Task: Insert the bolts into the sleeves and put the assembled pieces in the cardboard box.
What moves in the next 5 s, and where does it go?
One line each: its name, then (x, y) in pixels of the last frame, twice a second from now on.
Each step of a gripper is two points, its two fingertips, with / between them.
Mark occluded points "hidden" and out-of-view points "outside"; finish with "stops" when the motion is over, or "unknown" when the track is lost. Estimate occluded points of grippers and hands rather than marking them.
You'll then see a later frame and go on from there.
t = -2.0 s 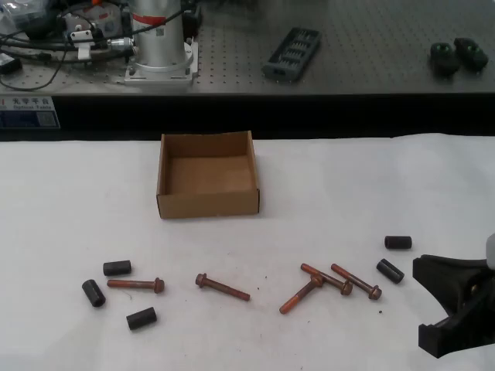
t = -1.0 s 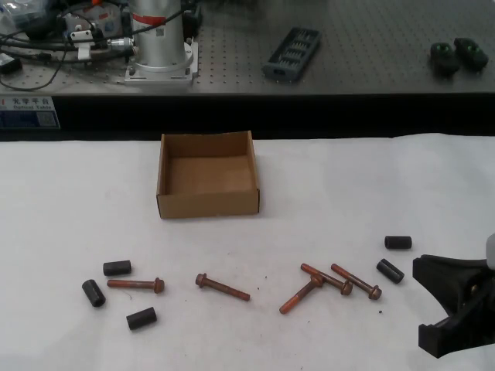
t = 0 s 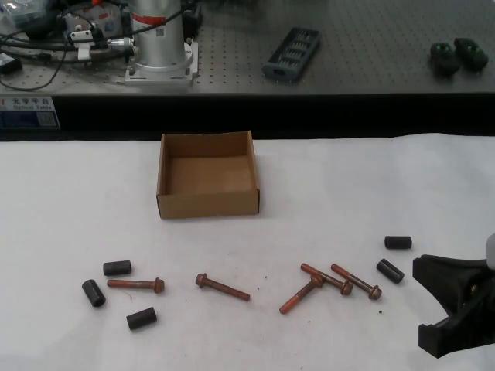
left gripper: outside outside outside outside (42, 306)/(33, 295) (43, 307)/(35, 296) (46, 308)/(37, 297) (53, 316)/(45, 307) (49, 303)/(43, 293) (90, 216)/(84, 204) (251, 258)/(246, 248)
right gripper: (415, 271)/(423, 260) (415, 271)/(423, 260) (414, 268)/(422, 258) (411, 257)/(420, 248) (408, 253)/(418, 244) (406, 254)/(415, 245) (404, 255)/(413, 246) (402, 242)/(410, 233) (403, 192)/(412, 180) (409, 204)/(416, 192) (444, 201)/(453, 190)

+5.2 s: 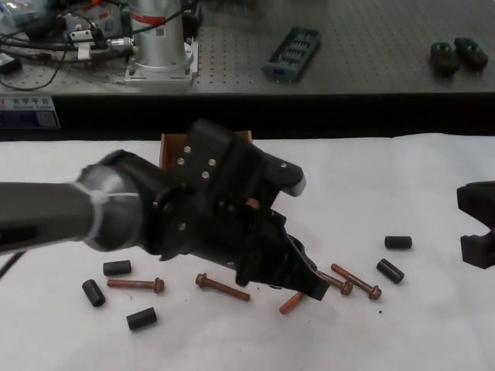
rusty bolt: (302, 294) (302, 294) (302, 294) (302, 294) (304, 298) (295, 298) (267, 247) (239, 152) (221, 156) (204, 161) (194, 164)
left gripper: (316, 274)/(311, 265) (300, 278)/(296, 265) (303, 294)/(289, 281) (309, 303)/(294, 287) (317, 301)/(309, 288) (308, 300)/(304, 290) (280, 244)/(276, 234) (249, 138)/(244, 128) (230, 143)/(223, 132) (210, 147)/(201, 135) (200, 149)/(190, 138)
right gripper: (459, 200)/(467, 189) (462, 202)/(470, 191) (462, 203)/(470, 192) (461, 213)/(469, 202) (461, 214)/(469, 203) (462, 218)/(470, 207) (461, 222)/(468, 211) (453, 224)/(459, 213) (427, 245)/(435, 232) (401, 266)/(412, 251) (386, 279)/(398, 263)

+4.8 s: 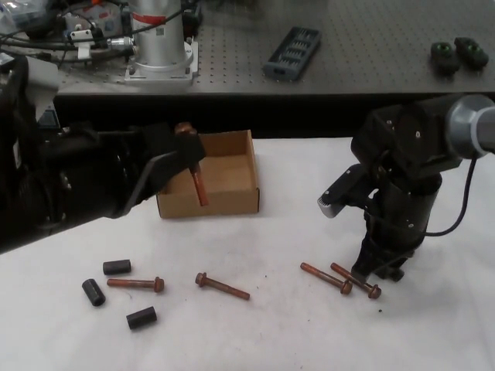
rusty bolt: (193, 164) (196, 164) (198, 165) (190, 154) (235, 171) (270, 195) (267, 193) (264, 191) (254, 178) (243, 159) (251, 173)
black sleeve: (391, 271) (393, 272) (395, 274) (377, 271) (340, 267) (307, 289) (289, 282) (272, 275) (259, 247) (258, 229) (257, 232)
rusty bolt: (326, 279) (326, 279) (326, 279) (323, 282) (318, 287) (318, 287) hidden hidden hidden (318, 287) (318, 287)
rusty bolt: (357, 281) (357, 281) (357, 281) (351, 285) (344, 288) hidden hidden hidden (344, 288) stops
left gripper: (199, 149)/(189, 138) (201, 149)/(191, 138) (203, 149)/(193, 138) (195, 141)/(187, 129) (238, 158)/(231, 146) (274, 180)/(267, 168) (271, 180)/(264, 169) (269, 179)/(261, 169) (258, 167)/(251, 157) (248, 148)/(240, 138) (256, 160)/(249, 150)
right gripper: (385, 278)/(398, 262) (387, 279)/(398, 265) (390, 280)/(398, 267) (370, 274)/(377, 262) (330, 267)/(336, 254) (298, 291)/(305, 276) (281, 285)/(287, 269) (263, 279)/(270, 263) (249, 250)/(255, 234) (249, 232)/(254, 216) (247, 236)/(252, 220)

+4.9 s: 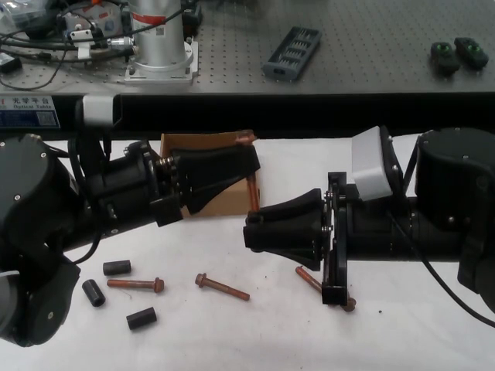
rusty bolt: (251, 172) (252, 177) (253, 181) (254, 185) (255, 192) (257, 205) (259, 217) (232, 156) (212, 138) (209, 154) (209, 166)
black sleeve: (256, 233) (259, 231) (259, 231) (259, 233) (259, 231) (259, 224) (260, 216) (230, 151) (210, 131) (210, 156) (213, 175)
left gripper: (255, 158)/(248, 149) (257, 164)/(250, 154) (258, 168)/(252, 158) (259, 171)/(253, 161) (259, 175)/(252, 161) (258, 180)/(247, 158) (256, 185)/(243, 154) (161, 165)/(126, 143) (96, 216)/(54, 201) (87, 242)/(43, 231) (86, 258)/(42, 243)
right gripper: (247, 237)/(251, 220) (249, 235)/(255, 218) (250, 235)/(256, 217) (250, 237)/(255, 219) (250, 235)/(255, 217) (250, 226)/(255, 209) (250, 218)/(255, 201) (220, 151)/(226, 139) (201, 133)/(206, 123) (208, 145)/(210, 130) (209, 188)/(206, 169)

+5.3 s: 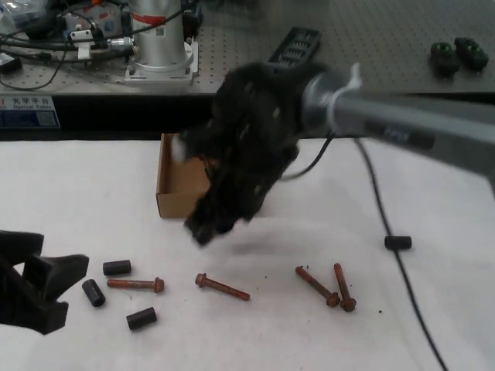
black sleeve: (142, 318) (142, 318) (142, 318) hidden hidden (142, 318) (142, 322) (151, 335) (156, 342) (156, 342) (151, 344)
right gripper: (200, 238)/(193, 220) (174, 276)/(172, 254) (149, 313)/(152, 288) (145, 325)/(146, 300) (141, 337)/(141, 311) (155, 328)/(149, 308) (155, 327)/(151, 314) (175, 333)/(173, 320) (201, 336)/(199, 316) (191, 350)/(190, 326) (173, 354)/(170, 332)

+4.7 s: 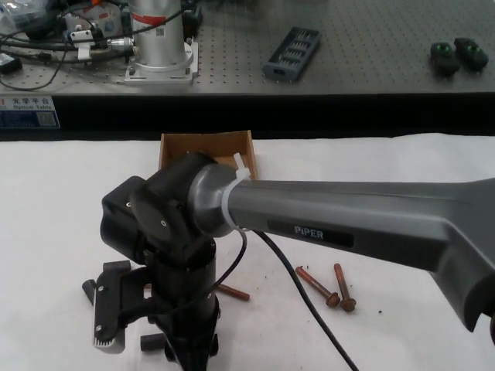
black sleeve: (155, 342) (148, 346) (148, 346) (148, 346) (148, 346) (152, 345) (161, 345) (169, 337) (181, 294) (232, 247) (319, 263)
left gripper: outside outside outside outside outside outside outside outside outside (67, 213)/(29, 197) (171, 235)/(147, 206)
right gripper: (184, 356)/(183, 332) (166, 353)/(162, 332) (155, 349)/(151, 326) (152, 354)/(148, 332) (150, 356)/(145, 336) (154, 353)/(150, 337) (165, 352)/(162, 337) (174, 345)/(172, 330) (184, 303)/(186, 288) (231, 259)/(240, 244) (312, 278)/(326, 260)

